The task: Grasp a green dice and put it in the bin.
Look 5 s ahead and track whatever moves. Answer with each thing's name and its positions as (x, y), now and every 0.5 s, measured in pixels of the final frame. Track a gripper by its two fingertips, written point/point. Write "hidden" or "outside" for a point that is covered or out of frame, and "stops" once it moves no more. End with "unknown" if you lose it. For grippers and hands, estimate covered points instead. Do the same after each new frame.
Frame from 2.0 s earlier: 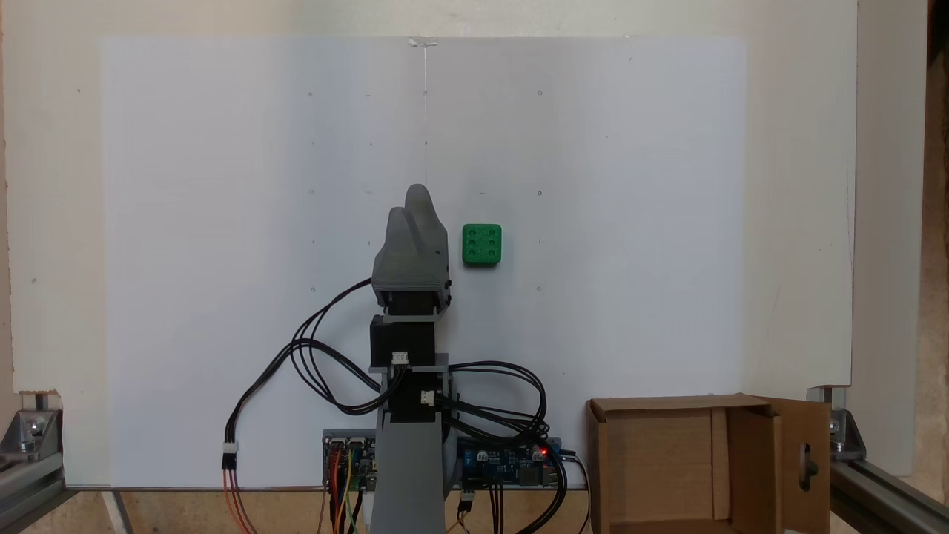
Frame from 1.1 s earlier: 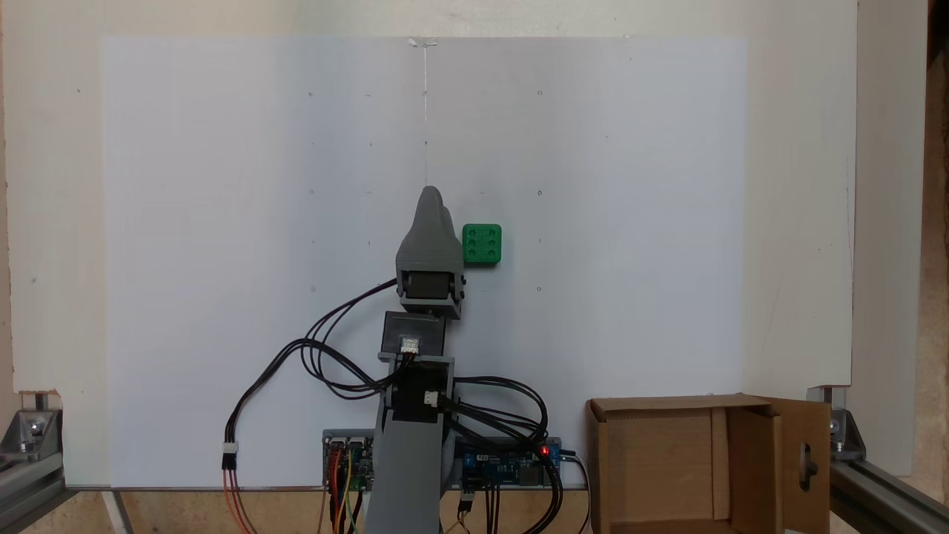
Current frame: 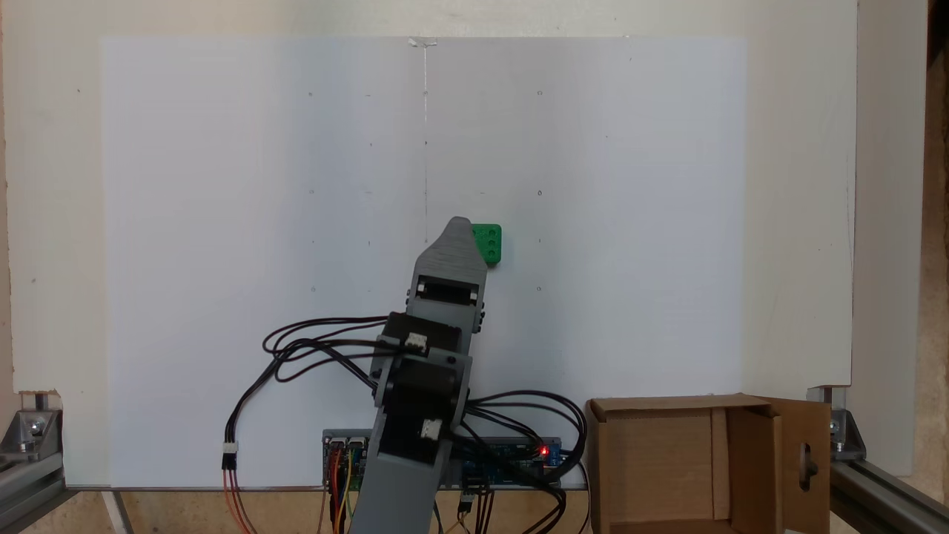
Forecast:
grey robot gripper: (460, 218)/(458, 246) (466, 209)/(461, 257) (482, 206)/(477, 268) (488, 197)/(482, 267) stops

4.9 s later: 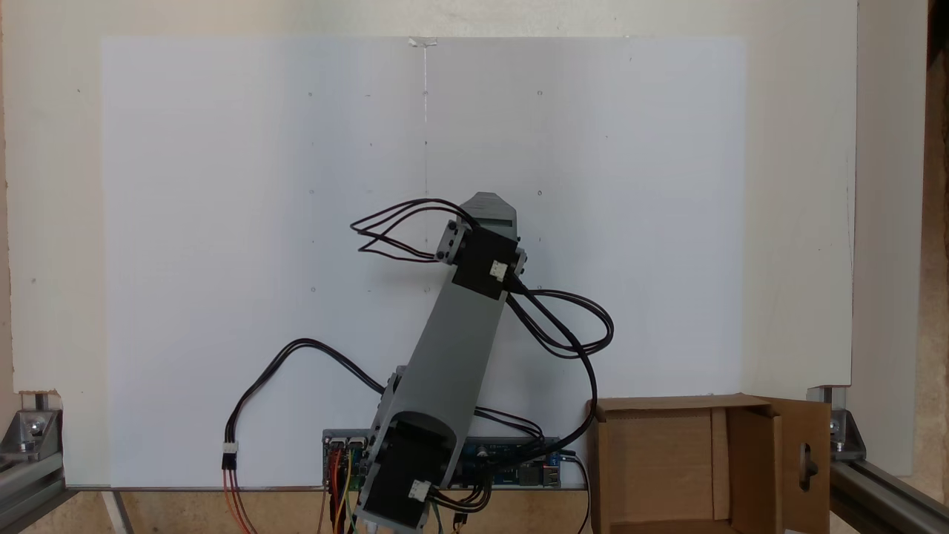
green dice: hidden hidden hidden hidden hidden hidden (683, 451) (693, 498) stops
grey robot gripper: (486, 193)/(480, 266) (487, 200)/(481, 266) (488, 206)/(482, 266) (488, 225)/(482, 266) (506, 200)/(497, 243) (630, 326)/(601, 346) (705, 458)/(664, 453) (727, 504)/(667, 484) (725, 281)/(664, 323) (630, 199)/(588, 247) (512, 169)/(494, 204)

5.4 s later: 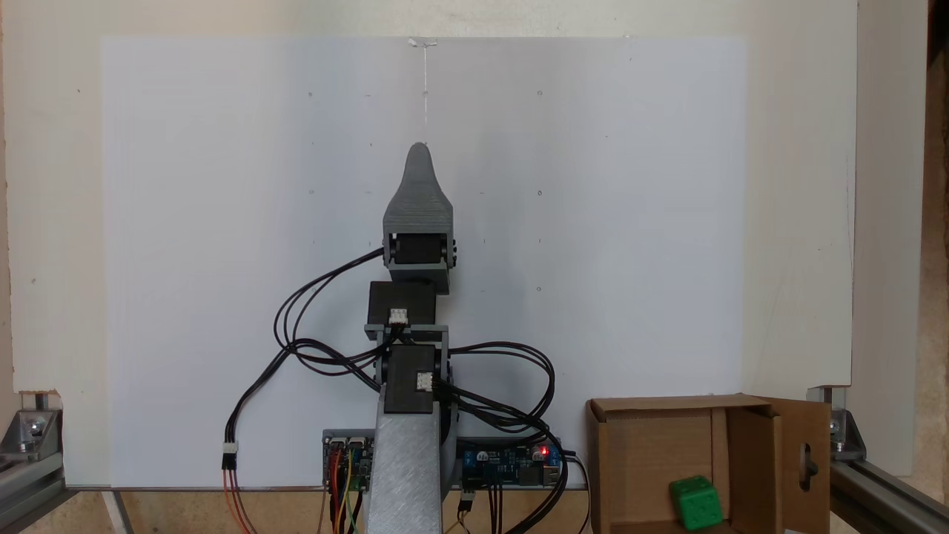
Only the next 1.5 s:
grey robot gripper: (418, 144)/(420, 169) (418, 168)/(421, 176) (420, 190)/(426, 188) (423, 196)/(430, 188)

